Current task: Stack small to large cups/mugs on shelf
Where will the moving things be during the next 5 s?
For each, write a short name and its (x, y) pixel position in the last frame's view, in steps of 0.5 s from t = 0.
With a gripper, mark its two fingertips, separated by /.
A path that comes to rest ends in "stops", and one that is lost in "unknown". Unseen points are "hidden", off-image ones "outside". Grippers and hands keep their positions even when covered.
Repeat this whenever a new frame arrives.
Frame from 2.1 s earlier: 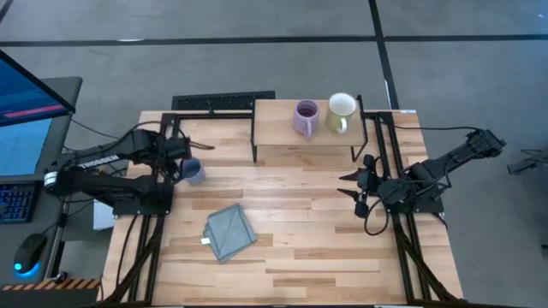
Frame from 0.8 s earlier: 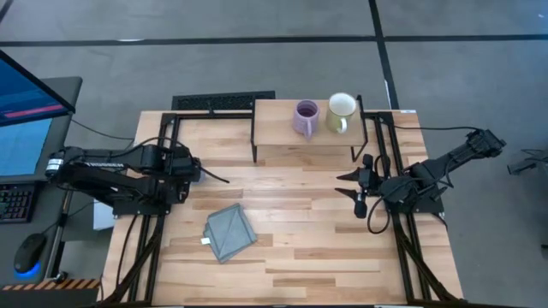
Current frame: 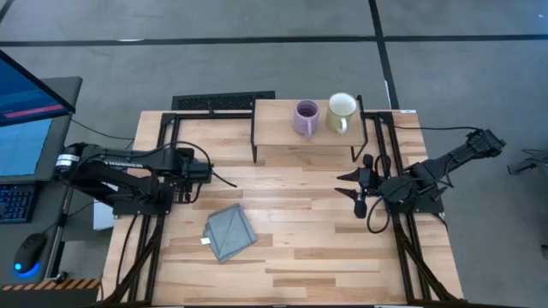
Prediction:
small blue mug: hidden hidden hidden hidden hidden hidden hidden hidden hidden (235, 148) (253, 126)
robot's left gripper: (189, 174)/(189, 183) (189, 176)/(188, 183) (193, 177)/(193, 184) (194, 177)/(193, 184) (194, 177)/(194, 183) (194, 180)/(194, 181) (195, 180)/(195, 180) (197, 181)/(197, 181) (214, 171)/(214, 171) (232, 154)/(232, 154) (246, 131)/(246, 131)

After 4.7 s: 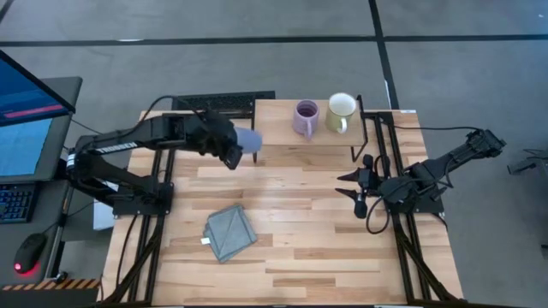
small blue mug: (245, 140) (259, 116) (263, 108) (270, 101) (282, 104) (275, 103) (277, 114) (264, 118) stops
robot's left gripper: (242, 146)/(242, 146) (254, 122)/(254, 122) (264, 114)/(264, 114) (264, 106)/(264, 106) (282, 109)/(282, 109) (273, 107)/(273, 107) (279, 116)/(279, 116) (270, 121)/(270, 121) (270, 119)/(270, 119) (274, 121)/(274, 121) (272, 124)/(272, 124)
robot's right gripper: (336, 189)/(338, 178) (337, 189)/(339, 178) (337, 190)/(339, 178) (337, 190)/(339, 178) (339, 181)/(343, 171) stops

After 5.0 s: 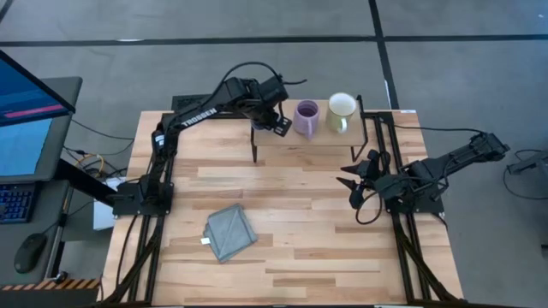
small blue mug: (265, 118) (264, 118) (264, 118) (264, 119) (265, 125) (267, 138) (269, 152) (273, 163) (268, 180) (277, 195) (276, 195)
robot's left gripper: (272, 124)/(272, 124) (272, 124)/(272, 124) (271, 124)/(272, 125) (271, 125)/(271, 125) (270, 126)/(271, 126) (269, 127)/(269, 127) (263, 152)/(263, 152) (270, 168)/(270, 168) (273, 191)/(273, 191) (283, 205)/(283, 205) (281, 202)/(281, 202)

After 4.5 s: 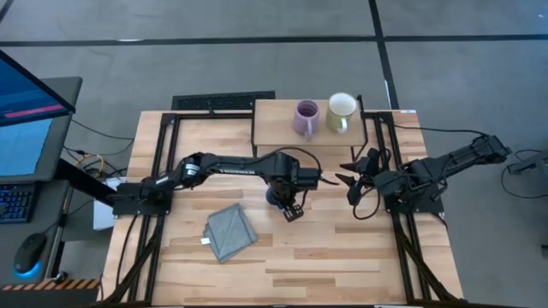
robot's left gripper: (283, 205)/(283, 205) (281, 202)/(281, 202) (276, 203)/(276, 203) (279, 204)/(280, 206) (281, 204)/(283, 208) (285, 199)/(288, 209) (275, 177)/(270, 187) (273, 193)/(266, 201) (257, 176)/(251, 183) (259, 170)/(254, 179) (251, 171)/(246, 180)
robot's right gripper: (336, 174)/(340, 165) (331, 181)/(336, 171) (330, 181)/(334, 171) (330, 181)/(334, 171) (330, 181)/(334, 171) (330, 181)/(335, 171) (330, 181)/(334, 171) (329, 179)/(334, 170) (329, 171)/(335, 163) (330, 165)/(336, 156) (330, 161)/(337, 153)

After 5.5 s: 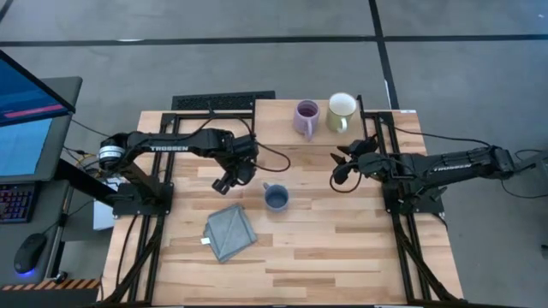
robot's left gripper: (247, 175)/(242, 183) (247, 174)/(242, 181) (255, 174)/(248, 182) (263, 179)/(256, 186) (270, 182)/(264, 189) (272, 183)/(265, 190) (273, 186)/(267, 193) (273, 186)/(267, 193) (274, 189)/(270, 194) stops

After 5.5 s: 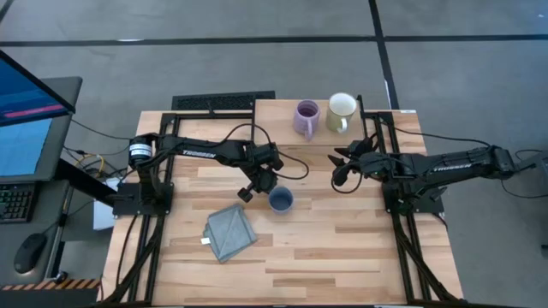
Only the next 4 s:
small blue mug: (280, 199) (280, 199) (280, 199) (280, 199) (279, 199) (283, 198) (287, 194) (291, 187) (292, 181)
robot's left gripper: (272, 192)/(270, 193) (272, 192)/(270, 193) (272, 192)/(270, 194) (271, 192)/(270, 194) (271, 192)/(269, 194) (270, 190)/(269, 192) (276, 188)/(275, 190) (282, 180)/(281, 183) (276, 175)/(276, 177)

